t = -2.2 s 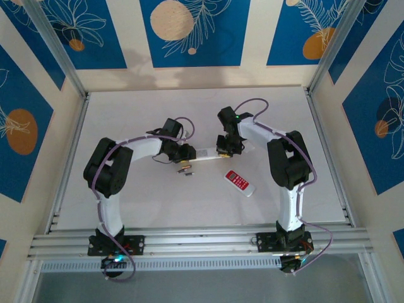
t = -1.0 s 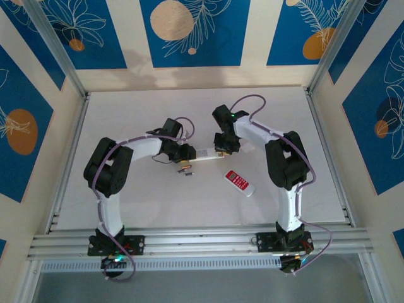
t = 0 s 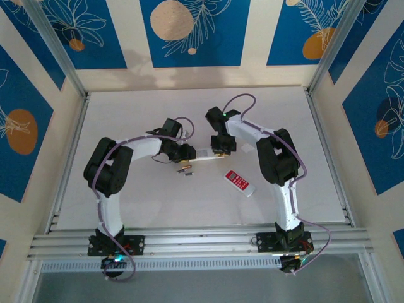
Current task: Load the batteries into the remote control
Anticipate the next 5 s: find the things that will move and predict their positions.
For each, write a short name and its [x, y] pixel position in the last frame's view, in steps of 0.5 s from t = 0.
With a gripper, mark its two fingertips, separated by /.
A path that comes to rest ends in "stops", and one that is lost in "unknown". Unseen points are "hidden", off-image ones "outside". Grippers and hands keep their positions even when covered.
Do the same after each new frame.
robot's left gripper: [189, 160]/[195, 158] [189, 159]/[195, 158] [189, 159]/[195, 158] [189, 159]/[195, 158] [189, 159]/[195, 158] [188, 159]/[194, 158] [188, 159]/[194, 158] [181, 156]/[192, 153] [142, 148]/[159, 143] [141, 154]/[159, 149] [144, 153]/[161, 149]
robot's right gripper: [220, 154]/[224, 154] [222, 153]/[224, 153] [222, 152]/[223, 152] [222, 152]/[223, 152] [222, 150]/[223, 150] [222, 151]/[223, 151] [221, 150]/[226, 149] [216, 142]/[222, 142] [186, 170]/[193, 165] [186, 176]/[192, 169] [190, 161]/[198, 162]

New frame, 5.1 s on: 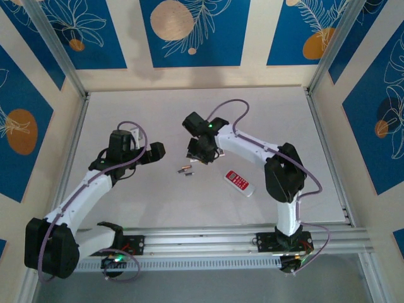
black and silver battery: [189, 174] [189, 174] [189, 176] [189, 180] [189, 182] [191, 179] [204, 163] [217, 148] stops
robot's left gripper: [144, 154]/[162, 149] [146, 152]/[164, 148] [147, 153]/[166, 149] [148, 153]/[166, 149] [148, 154]/[166, 149] [149, 154]/[167, 150] [155, 155]/[172, 151] [178, 148]/[191, 147] [186, 153]/[194, 152] [188, 154]/[196, 153] [189, 155]/[197, 154]
robot's right gripper: [192, 159]/[200, 161] [191, 169]/[196, 173] [189, 172]/[194, 177] [192, 173]/[195, 175] [188, 171]/[195, 176] [190, 178]/[194, 180] [202, 167]/[203, 167] [220, 139]/[221, 139] [216, 141]/[217, 141] [217, 145]/[219, 145] [216, 147]/[221, 146]

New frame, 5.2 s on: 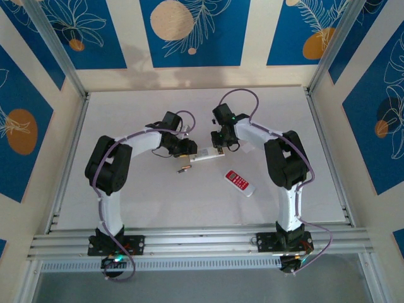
robot's right gripper: [217, 144]/[221, 144] [218, 146]/[219, 146] [218, 148]/[219, 148] [219, 150]/[222, 150] [221, 149]/[226, 149] [225, 147]/[228, 147] [226, 149]/[227, 149] [226, 151]/[227, 151] [225, 144]/[226, 144] [224, 151]/[225, 151] [225, 152]/[226, 152]

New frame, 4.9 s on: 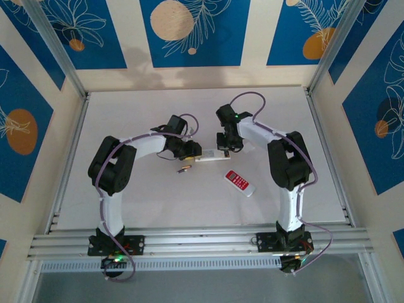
robot's left gripper: [194, 157]/[201, 155] [190, 150]/[203, 148] [183, 133]/[200, 138] [183, 137]/[200, 142] [183, 138]/[200, 142] [182, 137]/[200, 142] [180, 138]/[198, 143] stops
robot's right gripper: [224, 149]/[226, 149] [228, 141]/[236, 141] [241, 142]/[258, 133] [242, 152]/[254, 143] [243, 153]/[251, 145] [244, 155]/[249, 148] [236, 136]/[246, 129] [236, 147]/[252, 151] [242, 146]/[254, 151] [245, 150]/[252, 153] [230, 143]/[237, 141]

